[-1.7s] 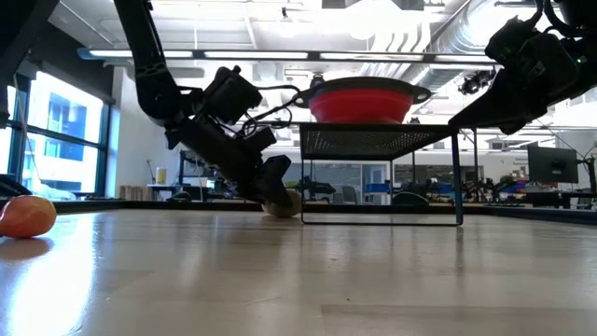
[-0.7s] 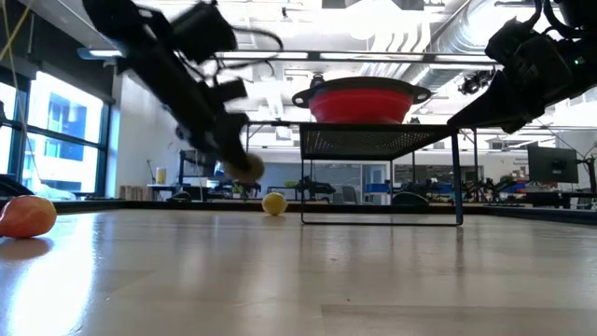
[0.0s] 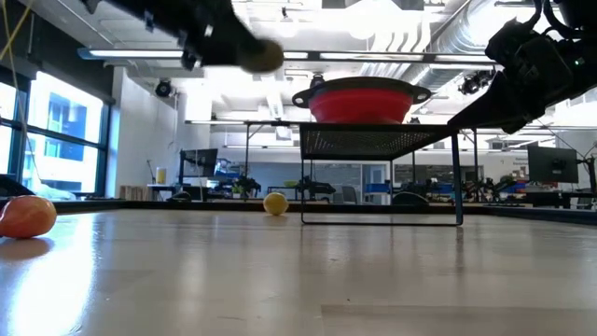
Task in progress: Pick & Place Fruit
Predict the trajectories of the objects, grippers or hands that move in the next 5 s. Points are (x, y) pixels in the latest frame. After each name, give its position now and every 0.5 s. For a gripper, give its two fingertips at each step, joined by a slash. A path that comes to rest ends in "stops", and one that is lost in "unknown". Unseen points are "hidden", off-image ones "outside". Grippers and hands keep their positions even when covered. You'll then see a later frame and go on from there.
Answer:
round brown fruit: (260, 56) (271, 22) (279, 2) (292, 0) (314, 8) (337, 32) (354, 42) (371, 49) (384, 60) (382, 77) hidden
robot's left gripper: (247, 44)/(257, 31) outside outside outside outside (330, 6)/outside (340, 23)/(359, 11) (354, 29)/(373, 14) (376, 43)/(396, 31) (367, 58)/(388, 49) (367, 70)/(388, 63)

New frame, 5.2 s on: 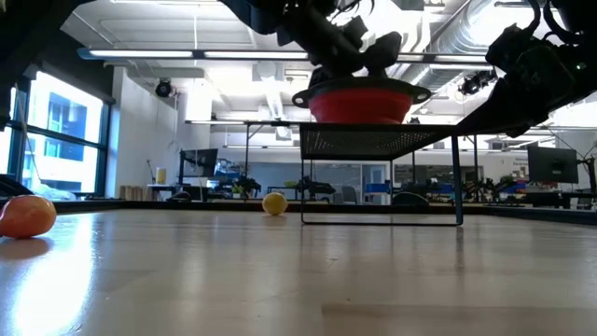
robot's left gripper: (366, 72)/(387, 65) (370, 68)/(391, 60) (372, 69)/(392, 60) (368, 70)/(396, 58) (356, 23)/(381, 10) (349, 19)/(373, 6) (351, 22)/(374, 9) (350, 24)/(373, 11) (349, 29)/(372, 17) (341, 45)/(362, 39) (362, 36)/(376, 26)

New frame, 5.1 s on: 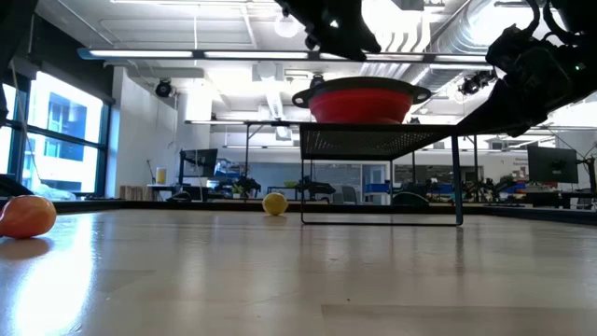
robot's left gripper: (363, 31)/(377, 22) (342, 40)/(355, 29) (280, 20)/(287, 5) (230, 60)/(238, 53) (194, 61)/(199, 52) (190, 60)/(194, 51) stops

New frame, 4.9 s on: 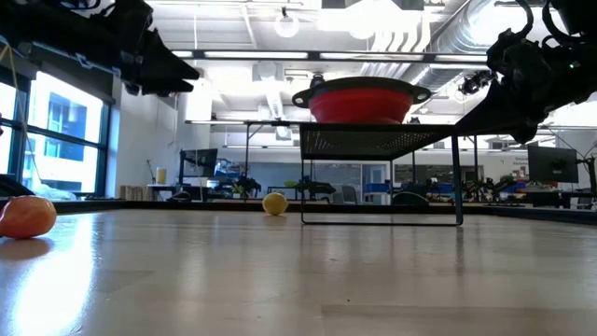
robot's left gripper: (189, 61)/(194, 50) (190, 65)/(195, 47) (194, 91)/(203, 80) (194, 114)/(207, 107) (206, 119)/(222, 113) (216, 132)/(233, 129) (221, 140)/(238, 137) (246, 144)/(265, 144) (252, 159)/(268, 154) (256, 157)/(268, 145) (266, 145)/(276, 131)

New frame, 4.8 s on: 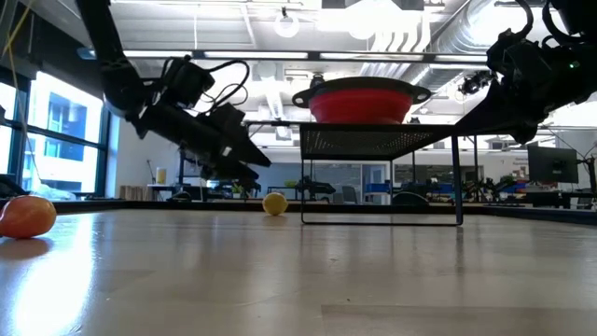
robot's left gripper: (256, 156)/(267, 143) (266, 148)/(278, 140) (261, 150)/(276, 142) (257, 150)/(273, 144) (259, 165)/(275, 162) (269, 171)/(286, 170) (267, 173)/(283, 175) (266, 177)/(282, 179) (266, 186)/(283, 189) (266, 185)/(283, 187) (263, 188)/(280, 191)

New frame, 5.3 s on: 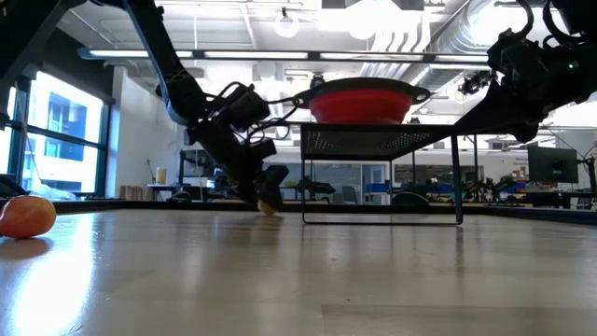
yellow lemon: (270, 203) (270, 203) (269, 203) (265, 203) (264, 200) (265, 179) (263, 120) (269, 57) (291, 45) (323, 57) (334, 68)
robot's left gripper: (262, 186)/(280, 189) (265, 185)/(279, 187) (265, 186)/(279, 187) (257, 187)/(272, 189) (258, 188)/(272, 190) (264, 170)/(276, 171) (251, 114)/(262, 114) (270, 47)/(277, 37) (294, 26)/(299, 13) (324, 40)/(332, 29) (338, 64)/(346, 55)

